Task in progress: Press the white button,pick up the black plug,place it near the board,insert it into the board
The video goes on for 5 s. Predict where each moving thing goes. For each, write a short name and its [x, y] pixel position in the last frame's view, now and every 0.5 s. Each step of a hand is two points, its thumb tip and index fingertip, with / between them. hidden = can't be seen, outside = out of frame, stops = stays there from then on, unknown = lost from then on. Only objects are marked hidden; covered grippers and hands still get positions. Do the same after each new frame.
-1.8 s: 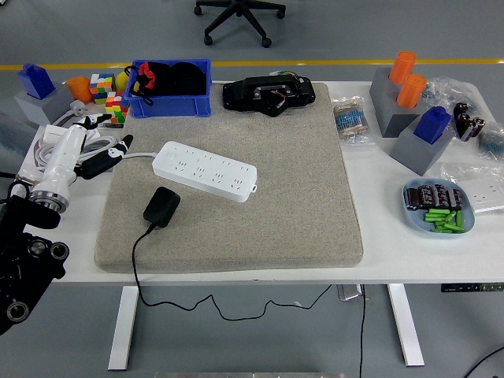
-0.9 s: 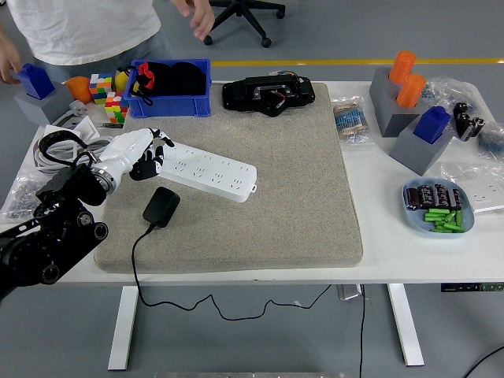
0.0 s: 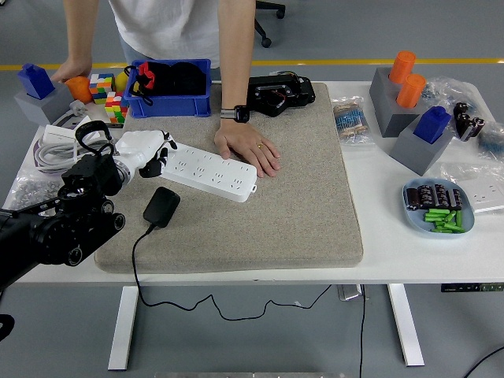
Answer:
white and black robot hand: [165, 153]/[176, 148] [162, 156]/[174, 151] [162, 159]/[174, 154] [165, 148]/[178, 141] [161, 156]/[171, 144] [175, 182]/[160, 143] [188, 196]/[167, 158] [179, 217]/[162, 171] [173, 226]/[161, 180] [170, 228]/[166, 185] [172, 225]/[168, 184]

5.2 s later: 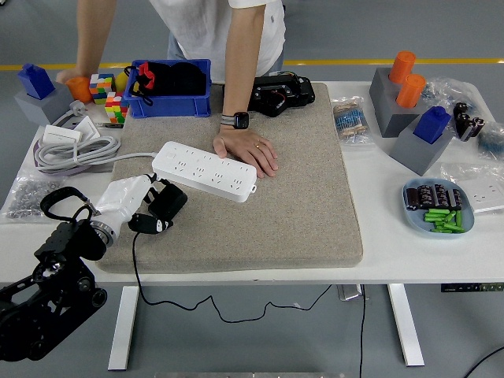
black plug adapter: [168, 202] [169, 204] [169, 205] [169, 205] [169, 205] [168, 206] [167, 209] [166, 204] [168, 183] [177, 167] [176, 165]
white and black robot hand: [172, 224]/[169, 183] [172, 225]/[167, 187] [184, 219]/[165, 172] [189, 216]/[172, 168] [186, 223]/[180, 179] [182, 220]/[179, 187] [183, 217]/[178, 191] [183, 211]/[177, 187] [185, 189]/[179, 167] [194, 172]/[187, 149] [193, 169]/[186, 148]

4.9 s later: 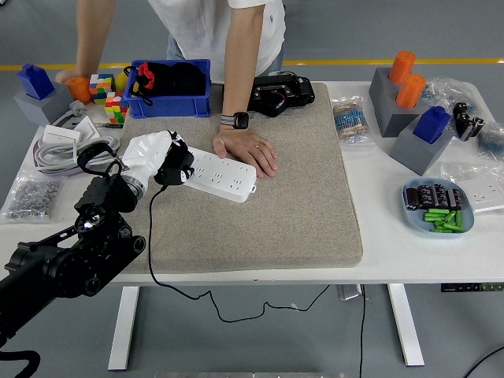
white and black robot hand: [193, 169]/[187, 148] [191, 170]/[186, 148] [187, 172]/[182, 150] [191, 176]/[185, 154] [190, 178]/[183, 155] [192, 177]/[184, 154] [189, 177]/[182, 153] [194, 177]/[187, 140] [206, 182]/[187, 132] [207, 176]/[186, 124] [203, 174]/[184, 118]
human hand on the left: [57, 79]/[71, 90] [57, 79]/[71, 90] [57, 79]/[71, 90] [57, 79]/[71, 90] [57, 79]/[71, 90] [67, 69]/[77, 79] [113, 48]/[104, 55] [147, 133]/[128, 142] [155, 148]/[132, 159] stops
human hand on the right: [221, 157]/[261, 177] [223, 159]/[261, 179] [233, 164]/[262, 181] [233, 164]/[262, 181] [235, 164]/[262, 181] [228, 162]/[262, 181] [223, 165]/[261, 182] stops

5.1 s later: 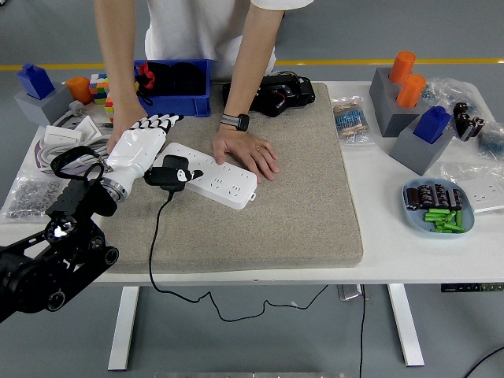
white and black robot hand: [202, 173]/[184, 117] [187, 191]/[173, 146] [184, 201]/[167, 158] [187, 197]/[172, 154] [192, 192]/[179, 151] [194, 191]/[181, 150] [180, 156]/[164, 114] [139, 118]/[115, 80] [115, 107]/[87, 75] [94, 93]/[62, 64] [82, 80]/[49, 53]
human hand on the left: [153, 146]/[131, 156] [156, 150]/[132, 156] [157, 151]/[134, 156] [157, 151]/[135, 157] [157, 151]/[134, 158] [157, 151]/[134, 158] [100, 56]/[94, 69] outside outside outside outside
human hand on the right: [220, 163]/[260, 182] [220, 163]/[260, 182] [220, 163]/[260, 182] [221, 164]/[261, 182] [221, 164]/[261, 182] [221, 164]/[261, 182] [221, 163]/[260, 182] [185, 50]/[203, 72] [124, 11]/[130, 18] outside outside

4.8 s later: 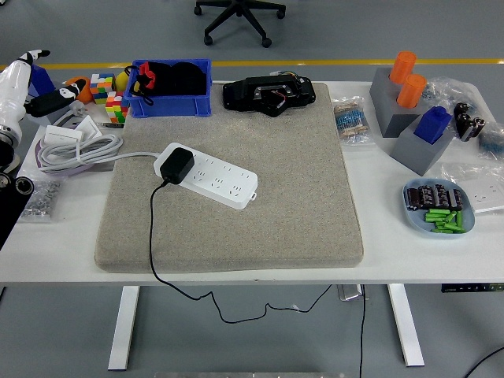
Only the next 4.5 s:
white and black robot hand: [83, 80]/[50, 53] [81, 79]/[47, 53] [79, 79]/[45, 55] [79, 81]/[46, 59] [81, 82]/[48, 61] [82, 80]/[51, 60] [82, 74]/[53, 54] [83, 68]/[56, 51] [84, 70]/[57, 52] [86, 73]/[60, 54]

